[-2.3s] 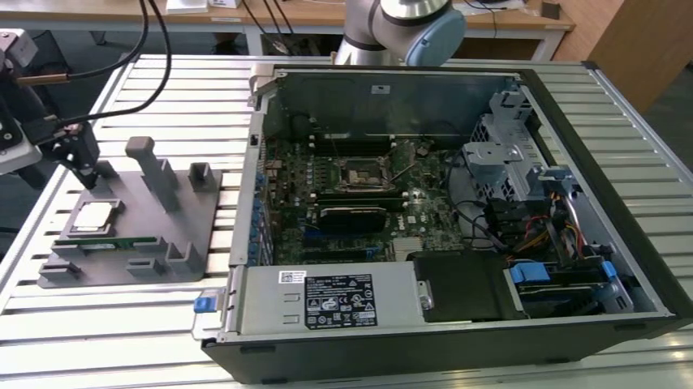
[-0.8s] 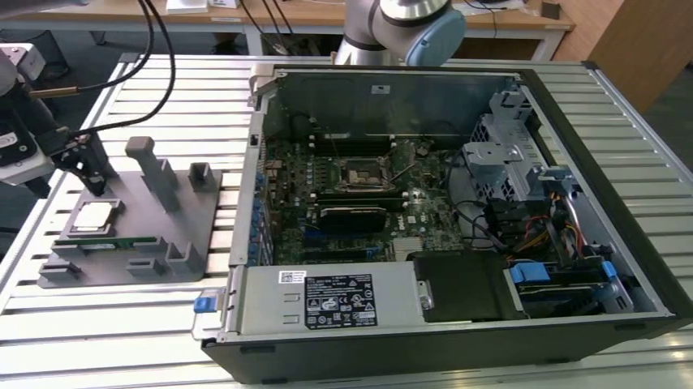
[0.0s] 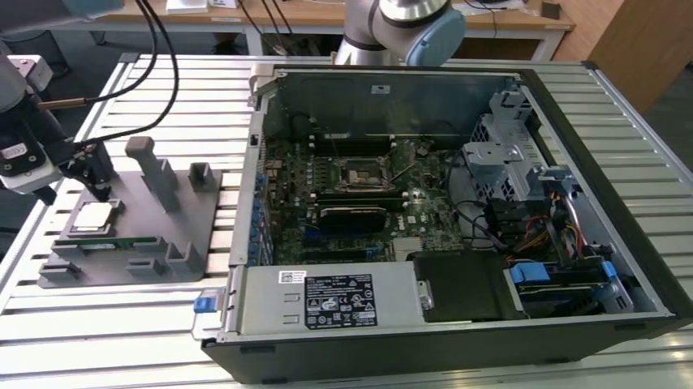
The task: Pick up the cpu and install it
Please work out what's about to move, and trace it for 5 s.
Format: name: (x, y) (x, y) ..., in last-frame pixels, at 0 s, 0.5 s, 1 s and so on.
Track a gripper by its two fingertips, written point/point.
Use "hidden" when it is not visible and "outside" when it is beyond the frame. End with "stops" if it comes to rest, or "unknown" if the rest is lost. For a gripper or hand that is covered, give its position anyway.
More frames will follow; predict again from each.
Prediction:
gripper: (108, 204)/(62, 208) (110, 209)/(66, 211) (111, 212)/(67, 214) (113, 216)/(70, 217) (114, 219)/(71, 220) (115, 221)/(73, 222) (114, 223)/(78, 223) stops

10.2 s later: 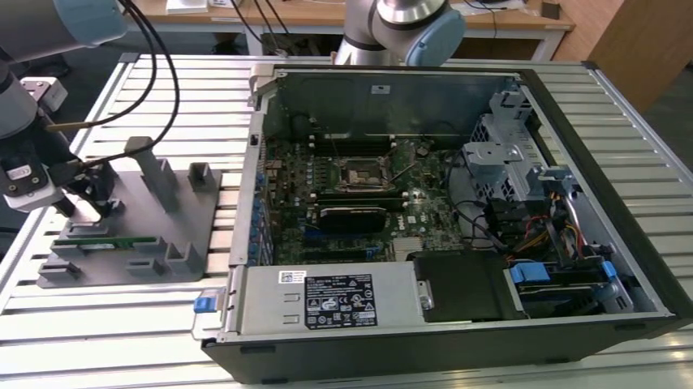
silver square CPU: (86, 211) (83, 208) (80, 205) (77, 203) (74, 199) (71, 196) (68, 192) (61, 185) (55, 179) (50, 174) (44, 167)
gripper: (109, 218)/(79, 219) (108, 216)/(77, 217) (105, 213)/(75, 214) (103, 210)/(72, 210) (100, 206)/(69, 207) (98, 203)/(66, 204) (95, 199)/(63, 199) (89, 191)/(56, 192) (85, 186)/(51, 186) (81, 180)/(46, 180) (76, 173)/(41, 174)

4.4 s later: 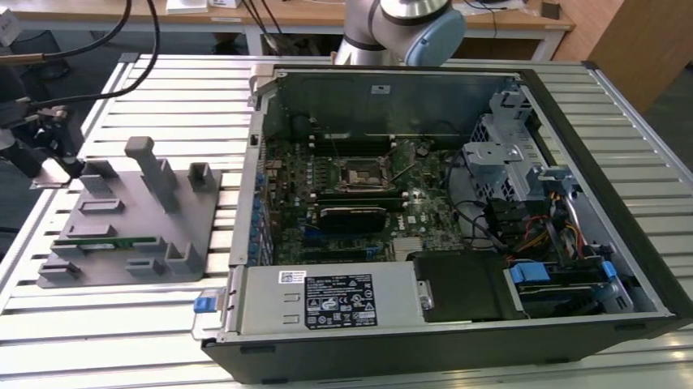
silver square CPU: (51, 175) (45, 168) (39, 161) (32, 153) (25, 144) (18, 136) (12, 129) (4, 116) hidden hidden hidden
gripper: (82, 181)/(48, 181) (77, 175)/(42, 175) (72, 168)/(37, 169) (67, 161)/(31, 162) (61, 154)/(24, 155) (56, 147)/(18, 147) (48, 138)/(9, 138) (40, 127)/outside (31, 115)/outside (21, 103)/outside (17, 97)/outside

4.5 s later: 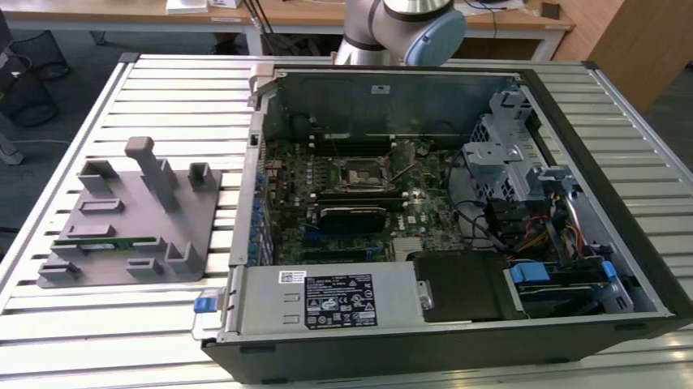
silver square CPU: hidden hidden hidden hidden (1, 84) (5, 84) (12, 84) (18, 84) (28, 84) (37, 84) (45, 84)
gripper: (21, 103)/outside (17, 97)/outside (17, 97)/outside (22, 97)/outside (30, 97)/outside (39, 97)/outside (48, 97)/(4, 97) (57, 97)/(14, 97) (66, 97)/(23, 97) (75, 97)/(32, 97) (84, 96)/(42, 97)

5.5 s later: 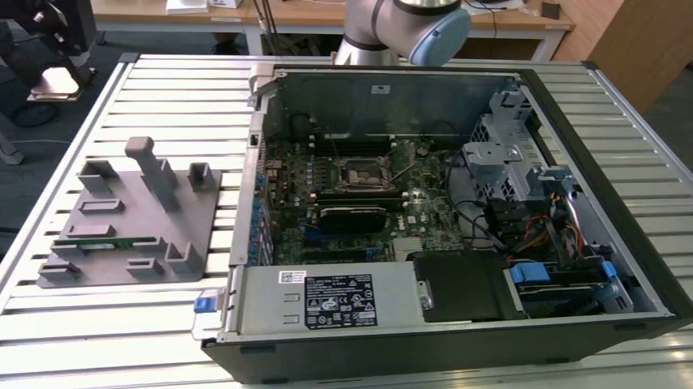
silver square CPU: (55, 84) (69, 84) (82, 84) (91, 84) (104, 84) (119, 84) (134, 84) (148, 84) (163, 84) (177, 84) (184, 84)
gripper: (94, 96)/(52, 96) (104, 96)/(61, 96) (117, 96)/(75, 96) (125, 96)/(83, 96) (134, 96)/(92, 96) (144, 96)/(102, 96) (157, 96)/(116, 96) (175, 96)/(133, 96) (191, 95)/(150, 95) (205, 95)/(165, 95) (211, 95)/(171, 95)

